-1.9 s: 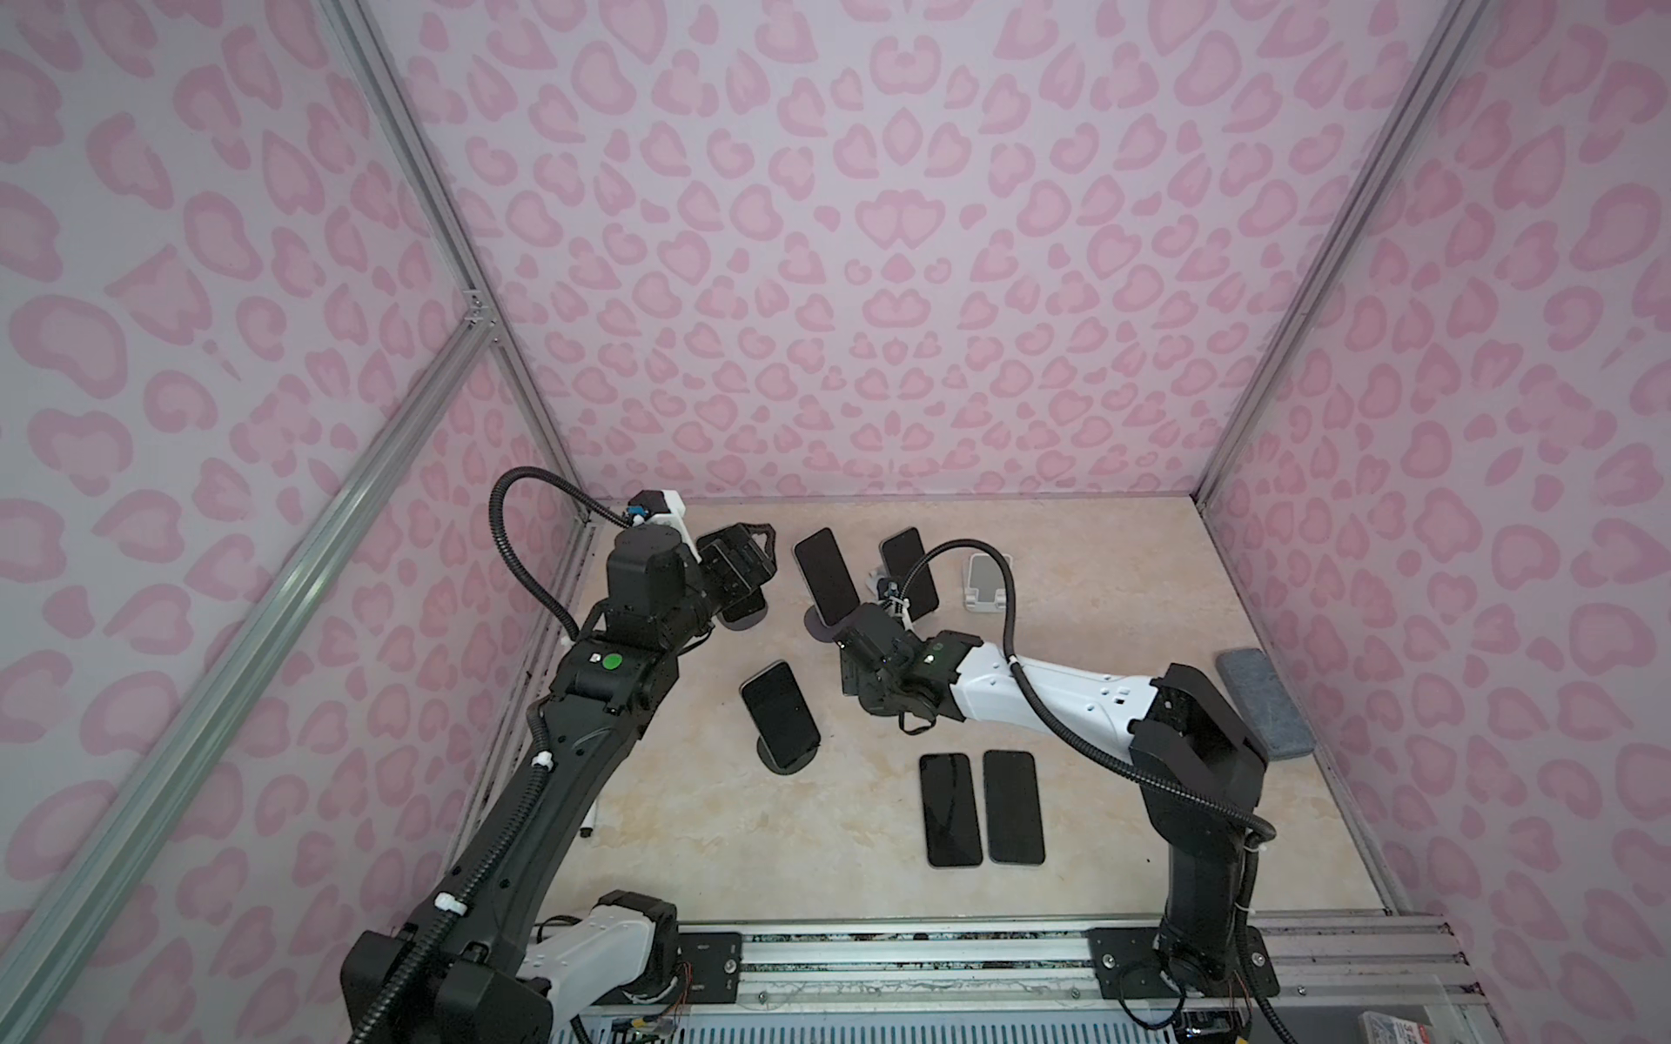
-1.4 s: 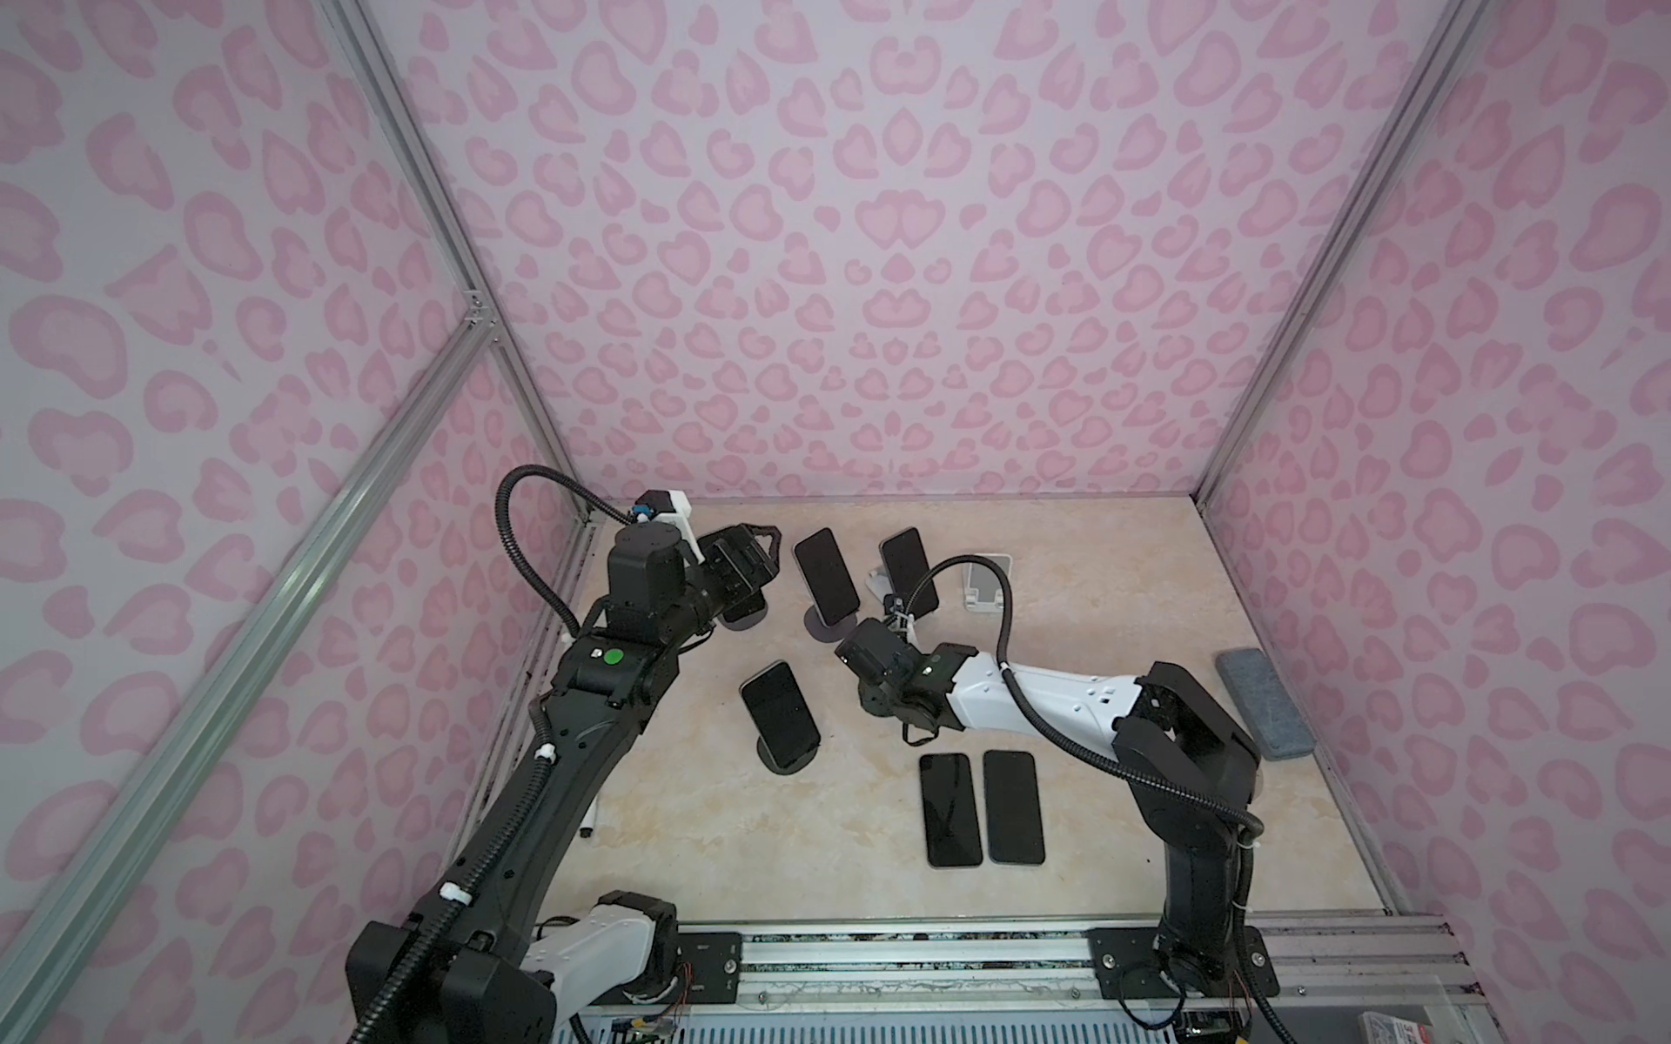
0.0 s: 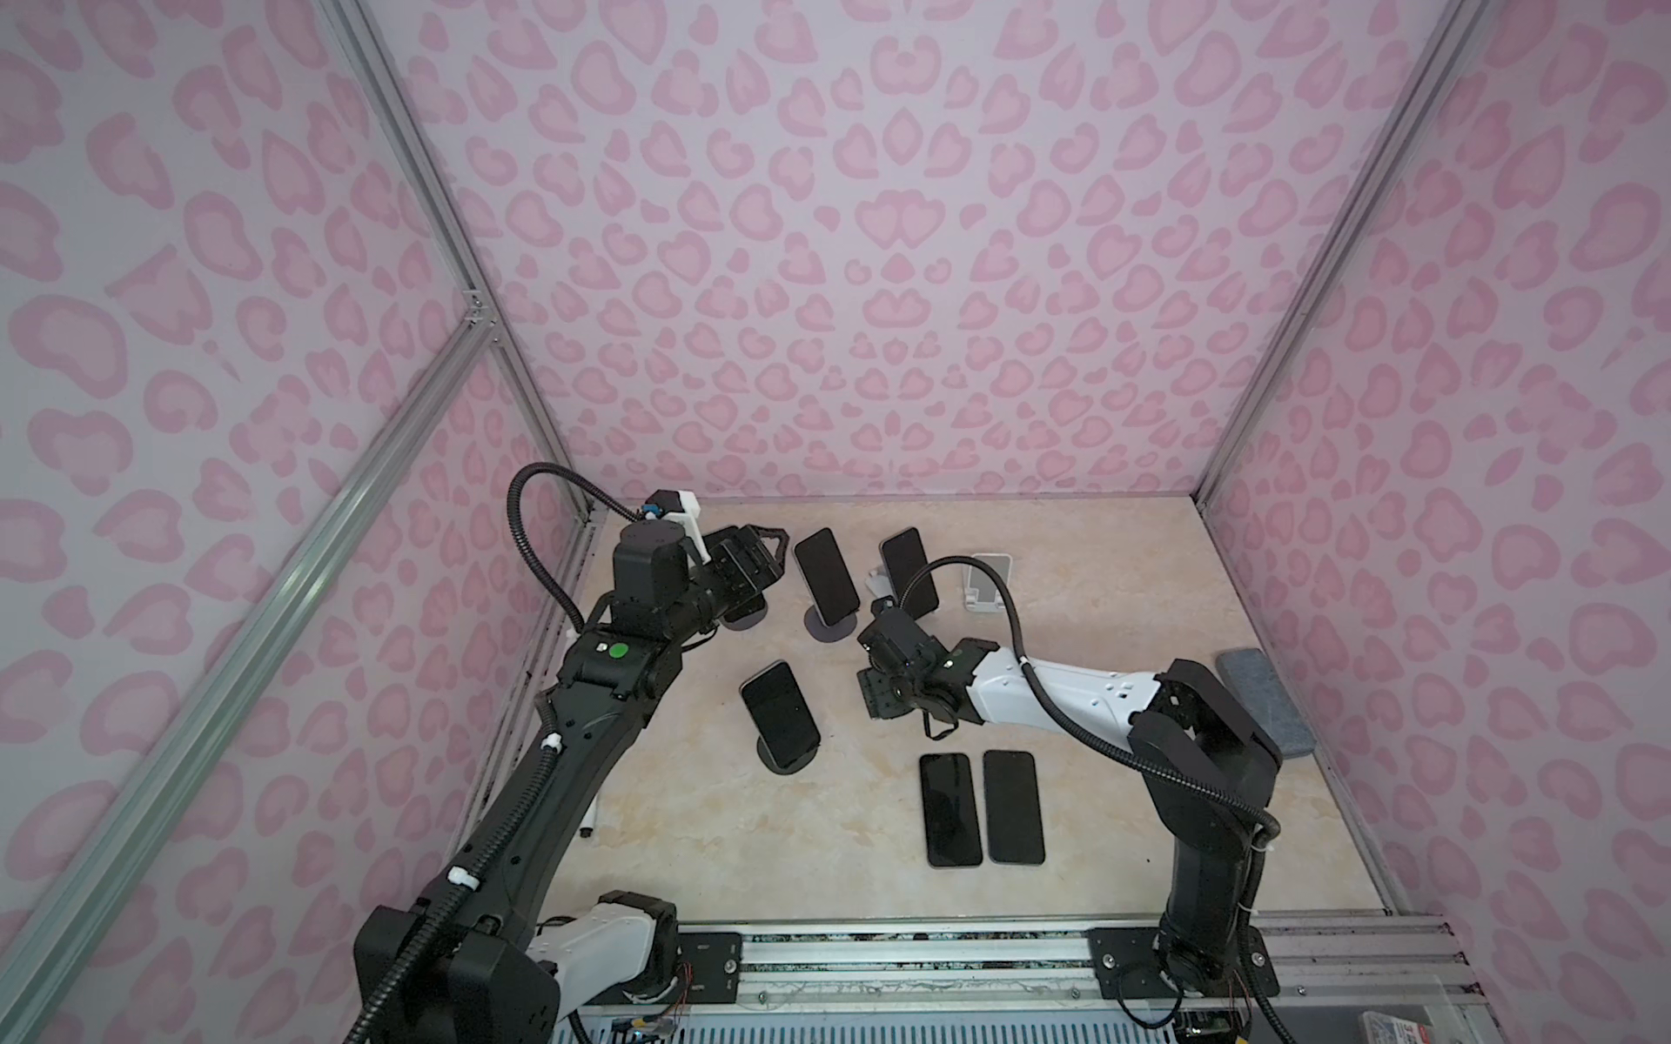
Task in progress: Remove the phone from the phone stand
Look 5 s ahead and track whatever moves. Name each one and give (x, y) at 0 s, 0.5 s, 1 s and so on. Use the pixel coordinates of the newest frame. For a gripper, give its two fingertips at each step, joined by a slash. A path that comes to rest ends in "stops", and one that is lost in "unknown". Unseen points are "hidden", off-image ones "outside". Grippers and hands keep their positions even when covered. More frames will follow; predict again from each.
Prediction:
black round-base phone stand: (888, 686) (915, 673) (996, 623) (1054, 580) (1038, 582) stops
robot's left gripper: (740, 566)/(786, 535) (742, 566)/(788, 536) (751, 568)/(796, 537) (761, 567)/(804, 537) (788, 569)/(830, 542) (783, 563)/(827, 539) (694, 565)/(737, 526) (685, 572)/(720, 528) stops
robot's right gripper: (870, 687)/(916, 671) (888, 678)/(922, 666) (1022, 615)/(1061, 617) (1049, 558)/(1084, 563) (1023, 562)/(1060, 567) (1040, 544)/(1088, 552) (908, 651)/(964, 632) (773, 705)/(834, 660) (755, 704)/(813, 658) (741, 710)/(797, 664) (734, 710)/(790, 669)

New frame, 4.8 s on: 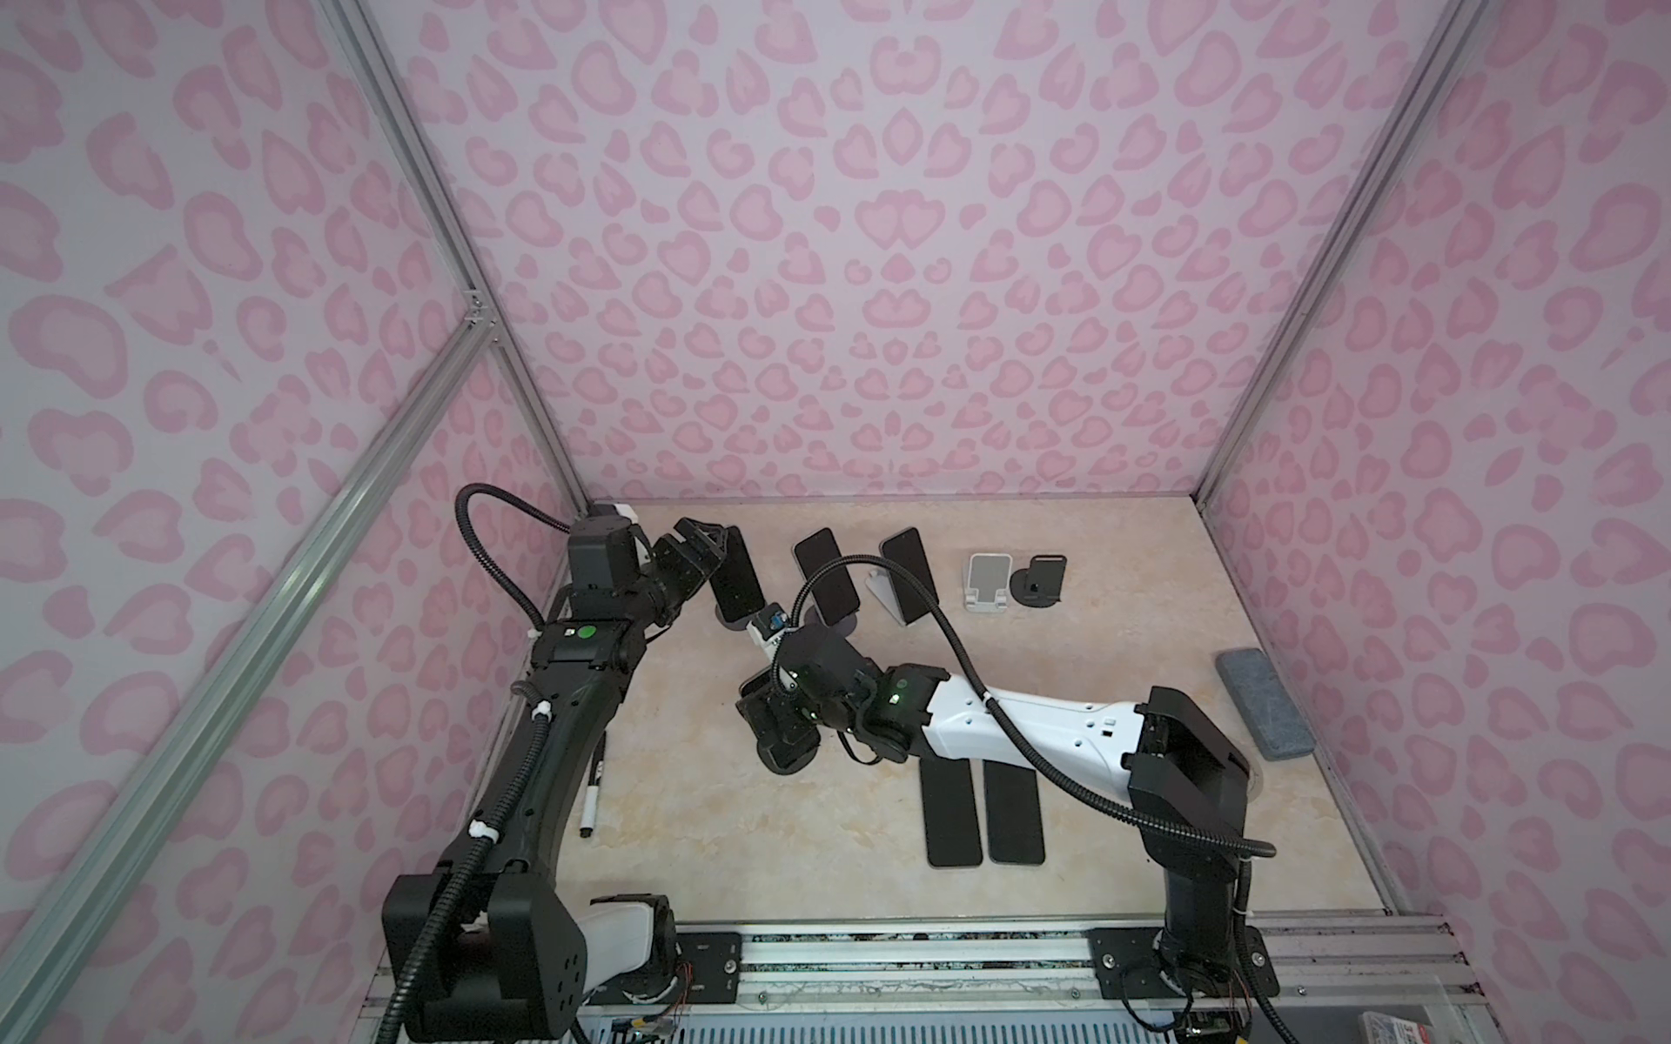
black smartphone: (778, 713) (778, 713) (785, 707) (799, 696) (830, 695) (887, 711) (923, 730) (895, 763) (885, 783) stops
robot's left gripper: (689, 573)/(724, 529) (690, 572)/(724, 529) (690, 572)/(724, 529) (689, 571)/(723, 528) (708, 562)/(750, 525) (810, 611)/(865, 602) (721, 689)/(782, 680) (702, 719)/(761, 704) (710, 723)/(767, 706) (717, 723)/(775, 706) (725, 718)/(783, 699)
robot's right gripper: (739, 707)/(795, 665) (729, 711)/(787, 672) (743, 708)/(786, 681) (740, 695)/(785, 667) (817, 666)/(865, 643) (917, 686)/(967, 673) (891, 700)/(943, 690) (857, 729)/(910, 725) (856, 752)/(907, 750) stops

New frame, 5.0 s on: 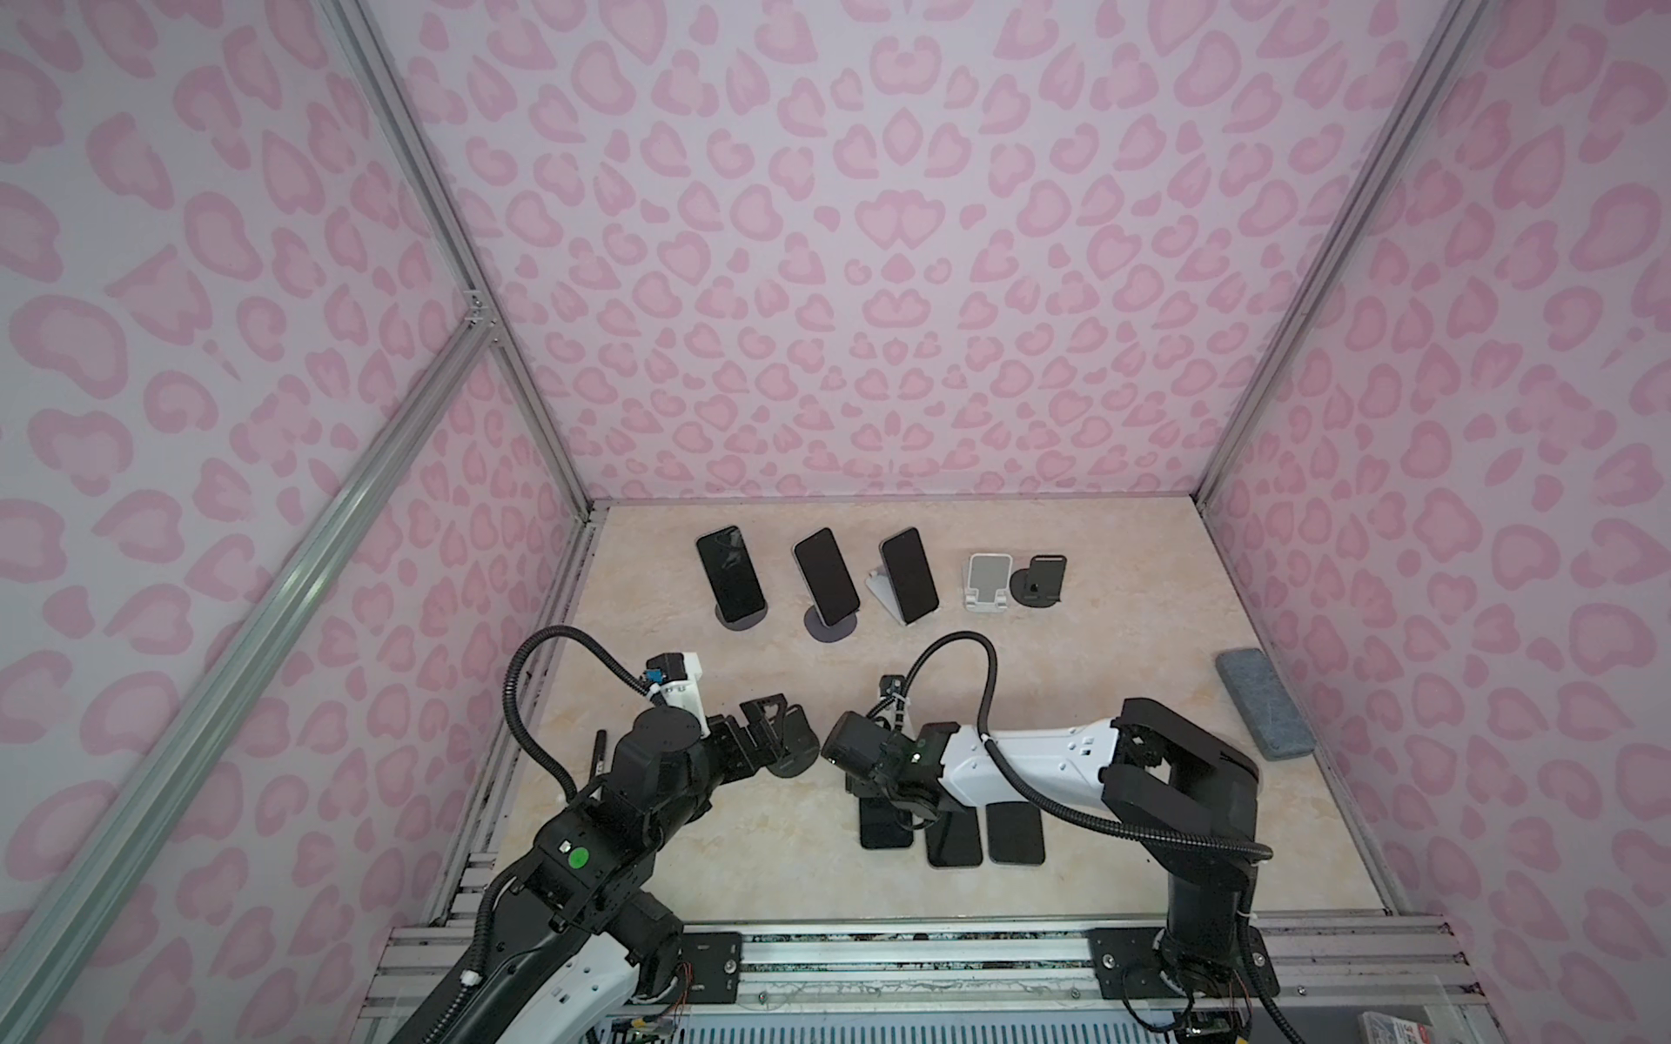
robot's left gripper: (726, 718)/(783, 699) (727, 717)/(784, 696) (730, 715)/(786, 694) (729, 711)/(784, 690) (731, 707)/(787, 686) (701, 713)/(757, 679) (668, 739)/(720, 695) (667, 739)/(720, 695) (671, 744)/(721, 702) (669, 748)/(717, 706) (662, 761)/(711, 719)
robot's right gripper: (857, 761)/(905, 761) (856, 761)/(903, 760) (855, 764)/(904, 766) (853, 767)/(905, 769) (842, 768)/(902, 767) (804, 742)/(868, 703) (769, 729)/(825, 687) (766, 736)/(807, 708) (762, 735)/(800, 711) (743, 719)/(803, 702) (766, 718)/(803, 711)

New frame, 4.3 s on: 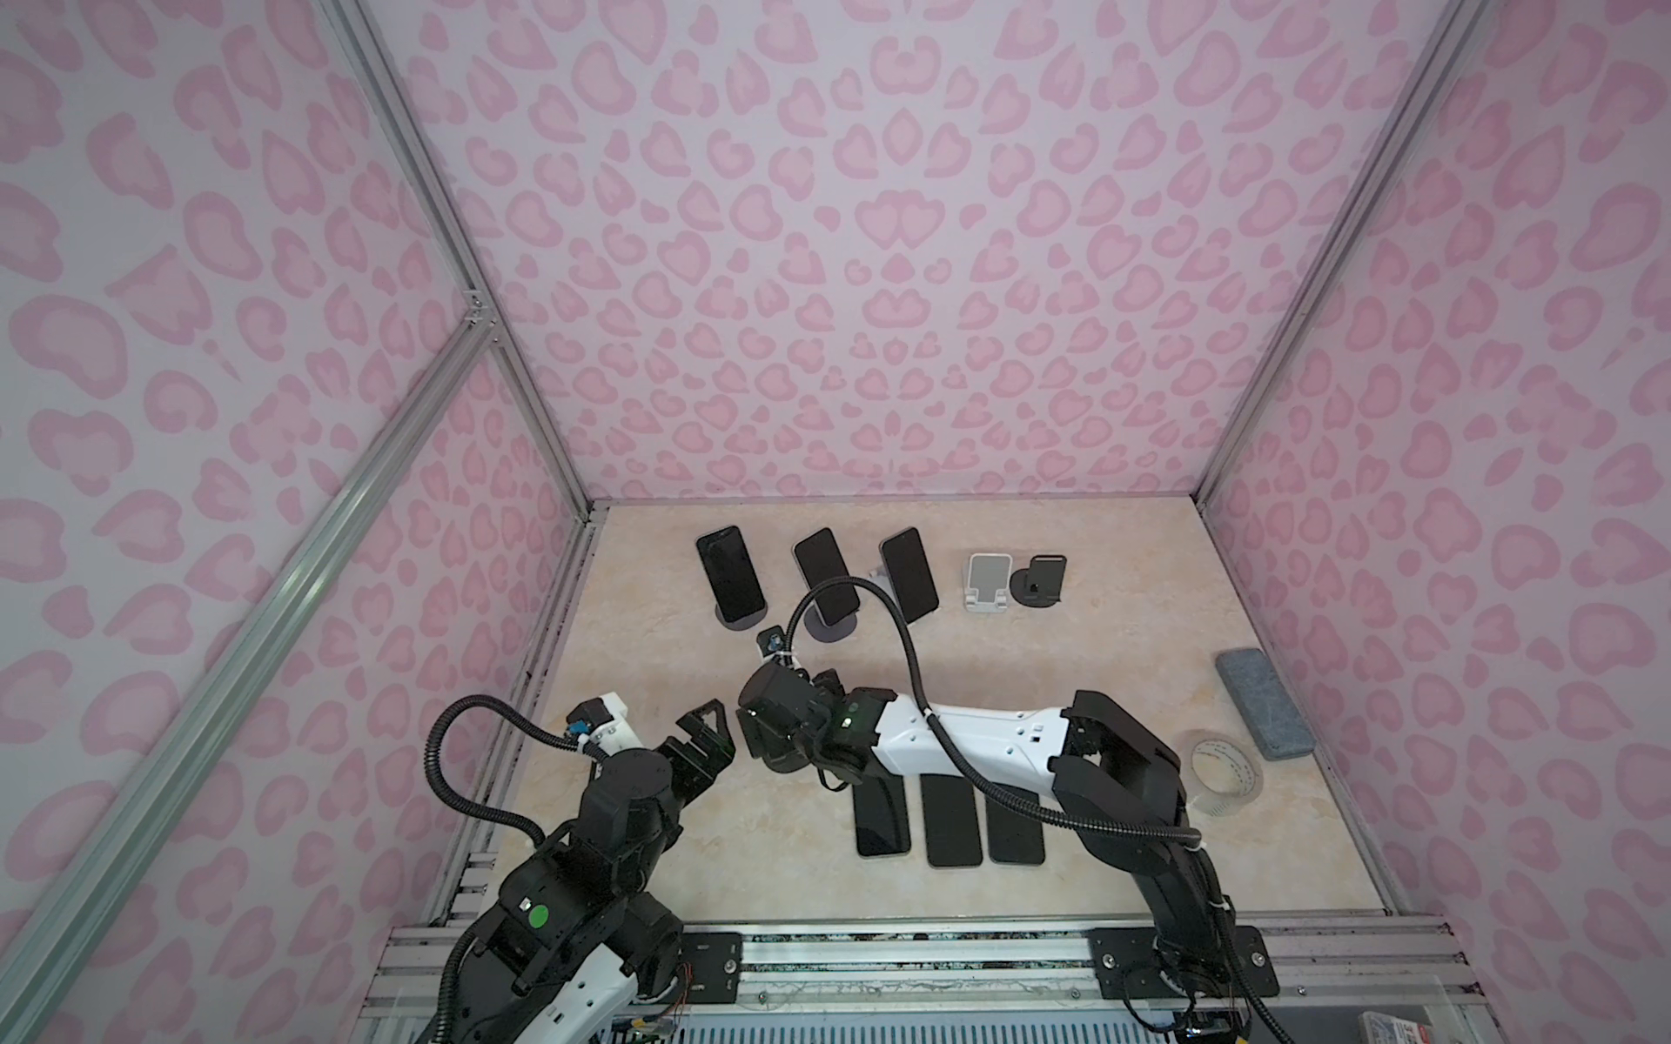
black round-base phone stand: (786, 739) hidden hidden hidden (1025, 633) stops
robot's left gripper: (670, 746)/(719, 704) (665, 759)/(714, 717) (658, 760)/(706, 717) (658, 750)/(707, 708) (674, 743)/(726, 701) (685, 746)/(737, 705) (712, 736)/(766, 704) (729, 764)/(781, 732) (731, 775)/(783, 744) (725, 740)/(783, 711) (713, 755)/(775, 730)
robot's right gripper: (749, 716)/(808, 689) (757, 718)/(808, 708) (764, 716)/(804, 706) (943, 622)/(981, 618) (1016, 614)/(1053, 613) (1010, 623)/(1057, 623) (1029, 592)/(1087, 598) (1017, 652)/(1077, 650) (1050, 687)/(1109, 692) (1031, 646)/(1089, 652) (942, 604)/(1001, 600)

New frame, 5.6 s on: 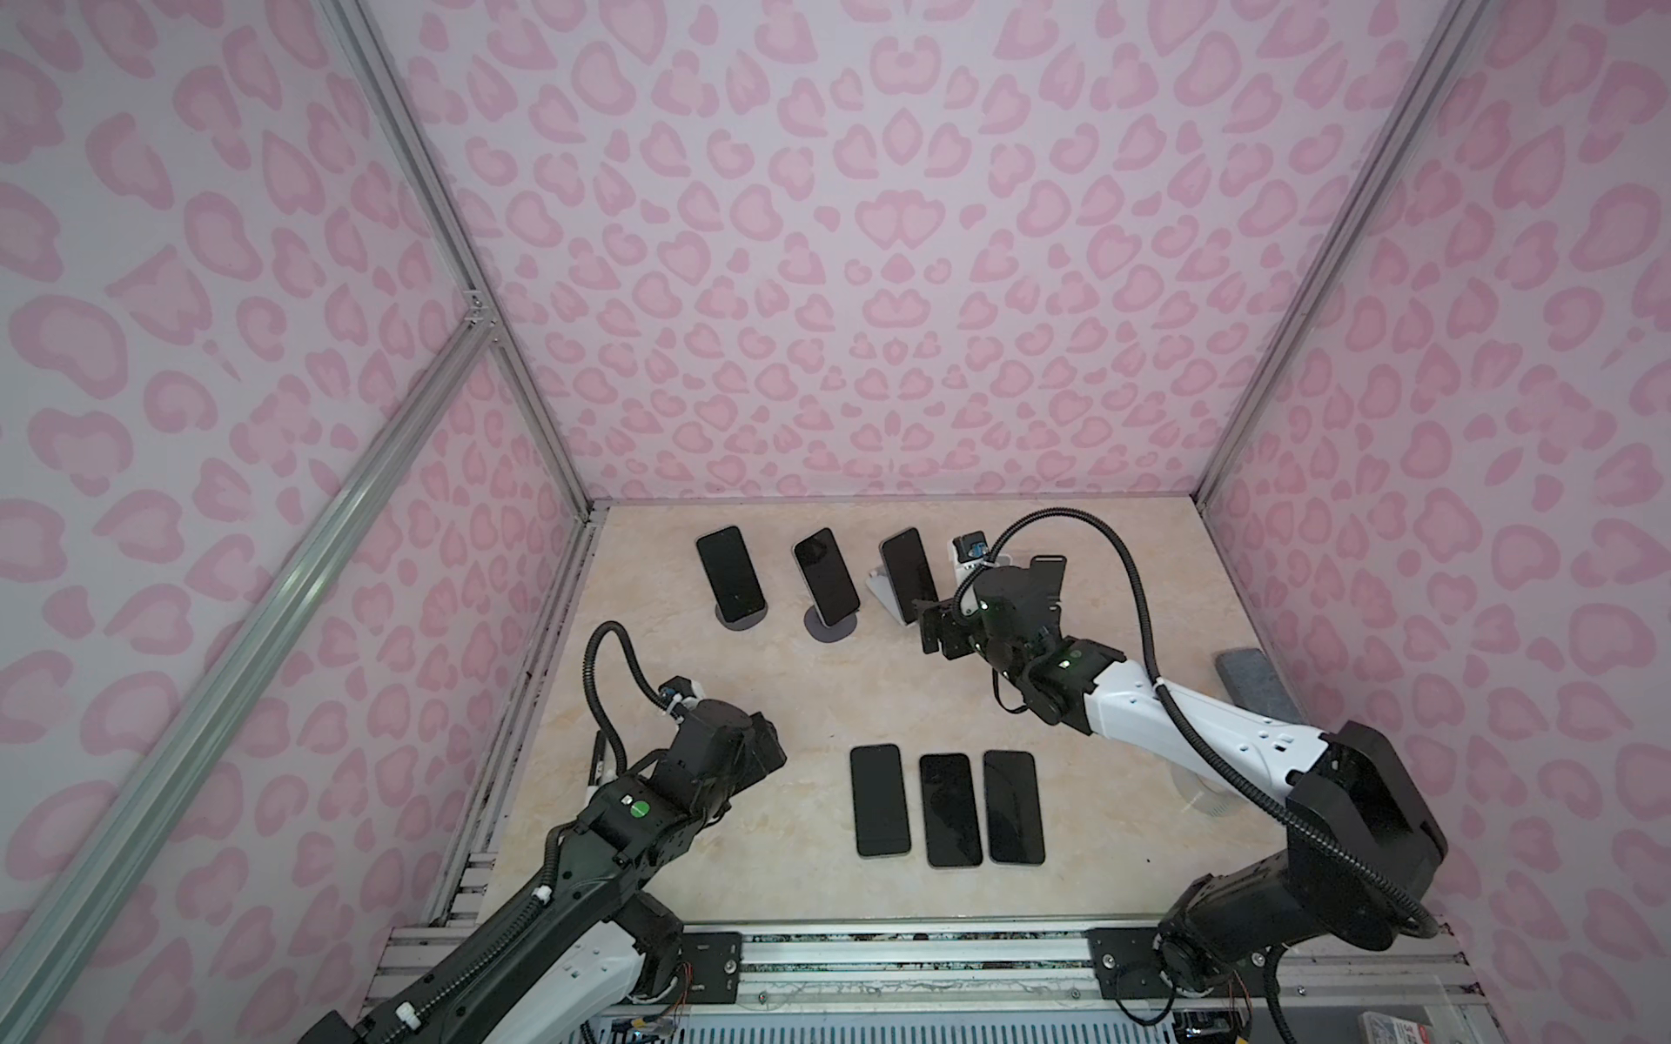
robot's left gripper: (713, 761)/(772, 728) (703, 758)/(758, 723) (725, 748)/(779, 712) (737, 734)/(790, 698) (727, 702)/(780, 672) (706, 715)/(756, 683) stops
robot's right gripper: (915, 604)/(974, 587) (920, 561)/(977, 542) (892, 561)/(942, 535) (888, 577)/(931, 547) (891, 574)/(933, 545) (881, 558)/(921, 530) (874, 578)/(912, 550) (880, 580)/(910, 559) (890, 580)/(927, 558) (874, 579)/(921, 558) (883, 565)/(927, 550)

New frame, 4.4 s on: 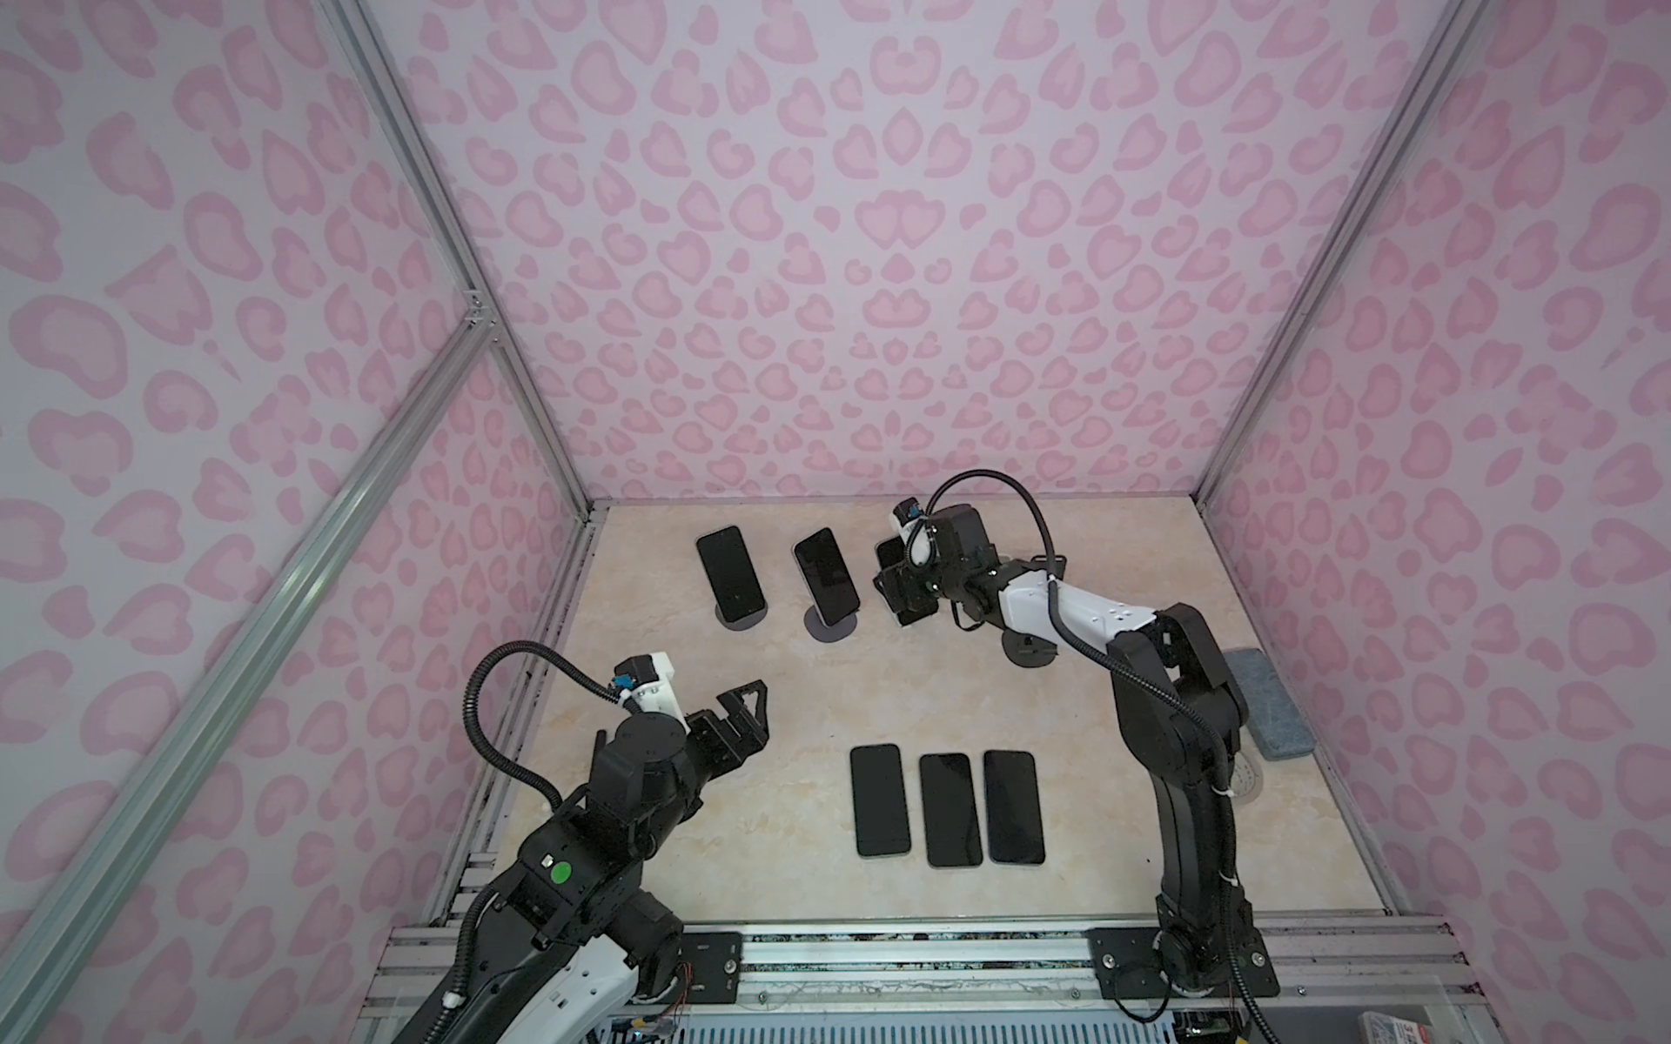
black smartphone: (906, 579) (909, 579) (911, 578) (914, 577) (923, 588) (885, 624) (816, 672) (792, 731) (798, 765) (813, 787) (820, 801)
robot's left gripper: (709, 712)/(763, 685) (705, 714)/(759, 687) (706, 714)/(760, 688) (710, 705)/(764, 679) (719, 707)/(775, 680) (699, 692)/(758, 668) (664, 722)/(720, 695) (656, 737)/(712, 710) (661, 756)/(713, 726) (665, 771)/(718, 738) (642, 748)/(693, 710)
robot's right gripper: (875, 582)/(920, 559) (883, 568)/(931, 552) (885, 566)/(923, 552) (886, 561)/(926, 546) (903, 577)/(948, 563) (864, 589)/(914, 579) (785, 651)/(837, 641) (748, 699)/(801, 693) (769, 735)/(822, 731) (781, 756)/(831, 754) (795, 765)/(844, 765)

